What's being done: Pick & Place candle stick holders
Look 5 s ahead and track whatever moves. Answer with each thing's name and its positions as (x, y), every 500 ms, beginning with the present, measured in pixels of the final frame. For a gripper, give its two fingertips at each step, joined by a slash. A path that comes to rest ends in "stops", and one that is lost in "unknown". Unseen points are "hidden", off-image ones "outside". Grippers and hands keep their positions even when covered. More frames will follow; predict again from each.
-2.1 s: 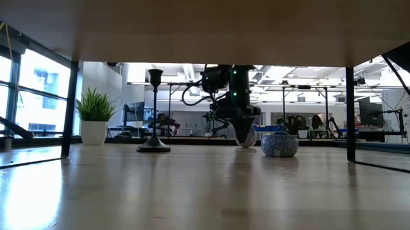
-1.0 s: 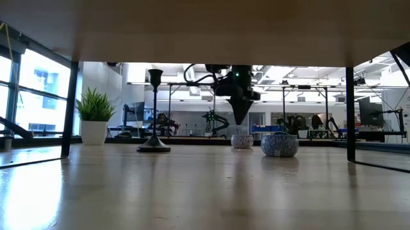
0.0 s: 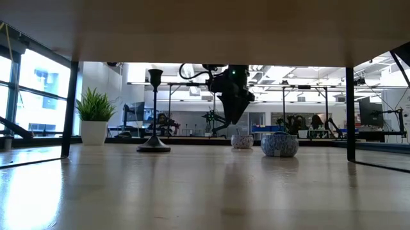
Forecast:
right gripper: (229, 123)/(234, 124) (232, 124)/(239, 124) (233, 125)/(241, 125) (231, 124)/(240, 125) (228, 122)/(239, 125) (225, 120)/(239, 125) (231, 123)/(248, 125) (236, 131)/(253, 131) (235, 136)/(252, 138) stops

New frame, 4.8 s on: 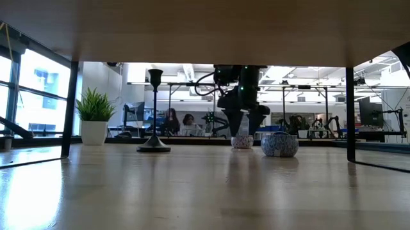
white speckled ceramic candle holder: (242, 142) (242, 142) (242, 142) (242, 142) (242, 142) (241, 142) (242, 141) (241, 101) hidden hidden hidden
right gripper: (233, 137)/(250, 137) (232, 137)/(249, 138) (231, 139)/(249, 139) (233, 141)/(250, 140) (234, 144)/(252, 142) (235, 145)/(251, 141) (237, 145)/(252, 140) (237, 104)/(249, 101) outside outside outside

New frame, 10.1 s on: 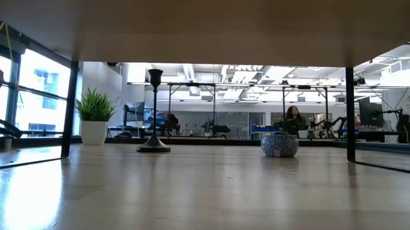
left gripper: outside outside outside (147, 63)/(158, 58) (148, 66)/(160, 60) (151, 68)/(162, 63) (152, 72)/(162, 67) (153, 77)/(160, 73) (153, 79)/(159, 75) (152, 80)/(157, 77) (145, 87)/(152, 83)

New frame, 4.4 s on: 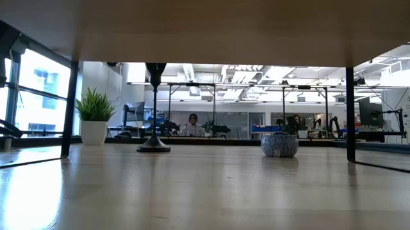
tall black candlestick holder: (154, 111) (154, 111) (154, 111) (154, 111) (154, 111) (154, 111) (155, 103) (174, 72) hidden hidden hidden
left gripper: (153, 79)/(158, 75) (147, 86)/(153, 82) (140, 92)/(148, 89) (143, 96)/(151, 93) (147, 98)/(154, 95) (152, 98)/(158, 96) (153, 91)/(158, 89) outside outside outside outside

